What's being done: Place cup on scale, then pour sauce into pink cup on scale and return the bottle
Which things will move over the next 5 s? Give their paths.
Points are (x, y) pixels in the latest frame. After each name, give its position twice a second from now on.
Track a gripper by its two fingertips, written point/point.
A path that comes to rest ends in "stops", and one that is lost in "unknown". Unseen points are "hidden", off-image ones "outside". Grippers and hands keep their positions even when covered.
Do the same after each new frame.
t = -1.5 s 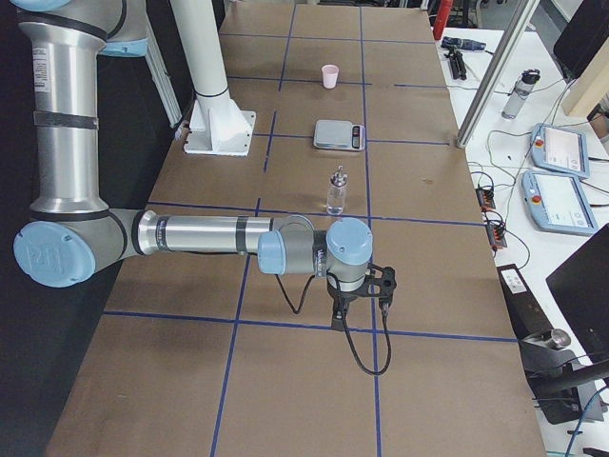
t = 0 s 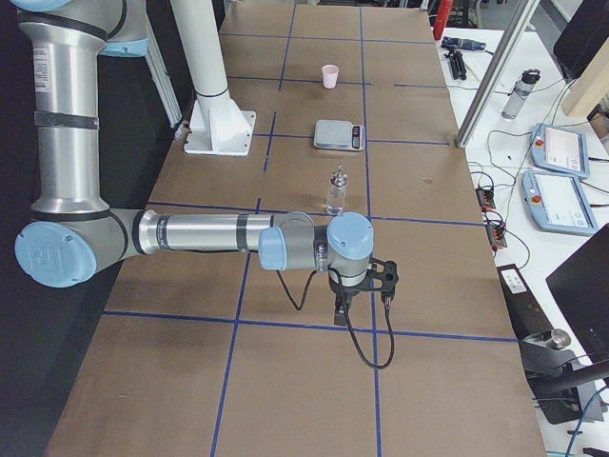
pink cup: (329, 76) (329, 76) (329, 76) (329, 76) (329, 76) (329, 76) (329, 76) (329, 76) (329, 75) (330, 75) (335, 89)
robot's left gripper: outside (353, 19)/(347, 25) (348, 31)/(348, 38) (339, 43)/(341, 52) (333, 54)/(336, 62) (329, 60)/(331, 69) (327, 63)/(330, 72) (328, 68)/(329, 71) (328, 69)/(328, 70) (329, 63)/(329, 63) (336, 68)/(336, 68)
robot's right gripper: (346, 285)/(341, 318) (347, 282)/(343, 315) (348, 276)/(343, 309) (348, 275)/(344, 308) (350, 270)/(346, 302) (350, 268)/(346, 301) (351, 267)/(348, 300) (353, 266)/(350, 299) (353, 265)/(351, 298) (355, 258)/(353, 291) (358, 253)/(352, 285)

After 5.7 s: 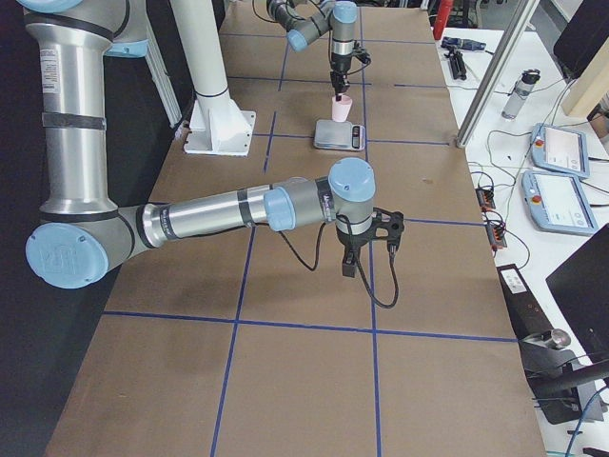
pink cup: (341, 109) (339, 116) (338, 122) stops
robot's left gripper: (337, 101)/(337, 102) (333, 114)/(333, 114) (333, 114)/(334, 115) (333, 114)/(334, 114) (331, 106)/(337, 114) (333, 94)/(340, 105) (339, 79)/(346, 88) (347, 59)/(351, 68) (353, 41)/(352, 51) (356, 32)/(353, 43) (357, 31)/(354, 41)
robot's right gripper: (358, 241)/(352, 272) (359, 236)/(351, 266) (359, 234)/(352, 264) (359, 234)/(352, 264) (359, 231)/(352, 261) (343, 204)/(338, 233) (322, 171)/(316, 195) (310, 166)/(305, 188) (309, 168)/(306, 189) (317, 171)/(316, 191) (321, 175)/(321, 195)

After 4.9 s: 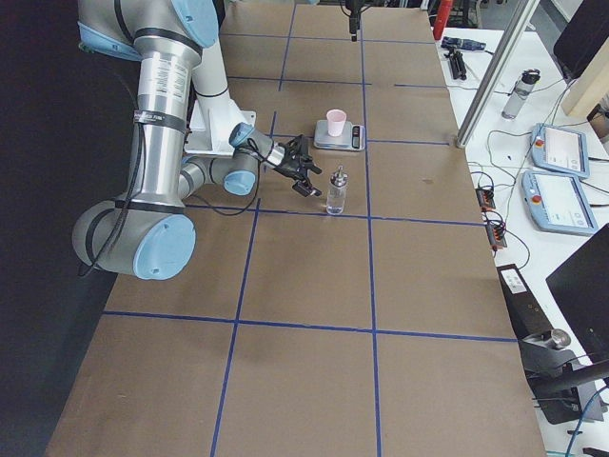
robot's right gripper: (321, 174)/(320, 194) (323, 180)/(323, 199) (321, 184)/(322, 203) (323, 187)/(323, 206) (324, 187)/(325, 205) (328, 187)/(328, 205) (332, 186)/(332, 203) (338, 185)/(339, 202) stops

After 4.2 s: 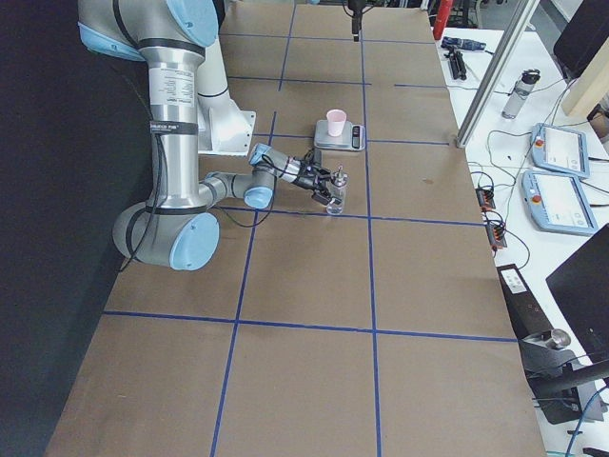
clear glass sauce bottle: (336, 193) (338, 191) (339, 188) (342, 183) (347, 171) (348, 156) (348, 143) (345, 138) (341, 132) stops
robot's left gripper: (358, 31)/(356, 42) (358, 31)/(356, 42) (358, 31)/(356, 42) (358, 31)/(356, 42) (364, 23)/(360, 34) (368, 12)/(361, 24) (366, 8)/(357, 19) (368, 3)/(358, 14) outside/(359, 9) stops
robot's right gripper: (340, 185)/(341, 202) (341, 185)/(341, 202) (344, 187)/(344, 201) (350, 178)/(351, 190) (353, 166)/(357, 176) (358, 153)/(361, 161) (354, 140)/(357, 144) (349, 131)/(352, 132) (347, 129)/(350, 127) stops

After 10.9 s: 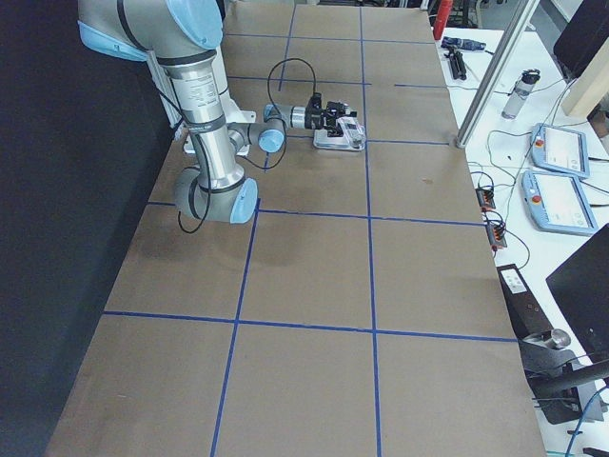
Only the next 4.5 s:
clear glass sauce bottle: (351, 129) (349, 128) (348, 127) (348, 127) (354, 135) (359, 143) (362, 154) (358, 174) (352, 188) (342, 191)
robot's right gripper: (356, 129)/(357, 116) (354, 129)/(356, 118) (353, 128)/(355, 121) (354, 127)/(357, 123) (358, 127)/(361, 128) (364, 133)/(367, 140) (372, 149)/(373, 161) (370, 169)/(368, 183) (361, 186)/(357, 199) (351, 188)/(348, 201)

